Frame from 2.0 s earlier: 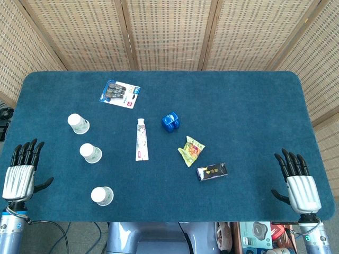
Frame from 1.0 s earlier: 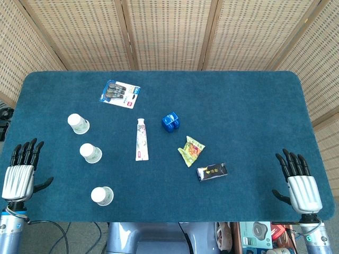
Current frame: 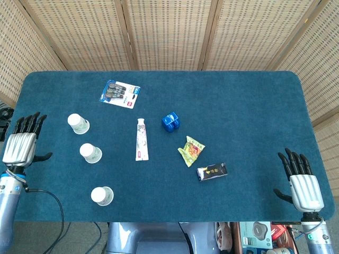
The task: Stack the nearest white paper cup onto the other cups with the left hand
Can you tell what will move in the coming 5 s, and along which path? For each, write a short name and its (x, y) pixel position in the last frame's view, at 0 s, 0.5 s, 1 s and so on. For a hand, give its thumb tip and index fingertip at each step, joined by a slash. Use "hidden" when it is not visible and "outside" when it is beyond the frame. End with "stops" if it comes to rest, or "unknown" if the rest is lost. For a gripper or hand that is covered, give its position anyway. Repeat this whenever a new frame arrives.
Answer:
white paper cup: (79, 124) (79, 124) (79, 124) (79, 124) (79, 124) (79, 125) (78, 126) (80, 127) (87, 131) (88, 134) (90, 135)
left robot hand: (52, 153)/(46, 115) (53, 129)/(50, 97) (64, 130)/(63, 103) (68, 133)/(69, 108) (72, 133)/(72, 111) (73, 133)/(74, 114) (72, 132)/(74, 115) (74, 134)/(75, 117) (80, 137)/(82, 120) (81, 140)/(83, 123) (83, 142)/(85, 125)
right robot hand: (274, 189)/(278, 153) (276, 188)/(281, 151) (279, 187)/(286, 150) (281, 186)/(290, 149) stops

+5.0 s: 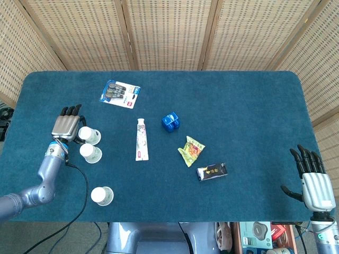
white paper cup: (102, 196) (102, 196) (102, 196) (102, 196) (102, 196) (102, 196) (102, 196) (102, 196) (102, 196) (104, 195) (99, 174)
left robot hand: (83, 142)/(85, 125) (82, 142)/(85, 121) (86, 138)/(87, 107) (96, 142)/(101, 107) (98, 175)/(111, 143) (94, 193)/(109, 164) (91, 201)/(107, 174) (91, 203)/(106, 178) (94, 202)/(105, 185) (95, 202)/(105, 187) (90, 184)/(97, 166)

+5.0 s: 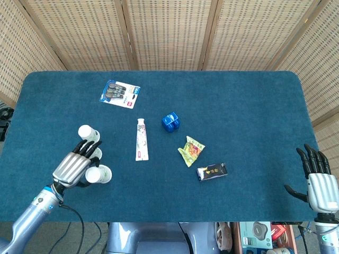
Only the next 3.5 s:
white paper cup: (99, 174) (83, 140) (78, 131) (80, 135) stops
left robot hand: (90, 184)/(97, 166) (76, 150)/(79, 130) (73, 139)/(73, 120) (75, 142)/(76, 124) (77, 143)/(78, 124) (78, 142)/(80, 120) (77, 140)/(77, 109) (74, 139)/(71, 98)

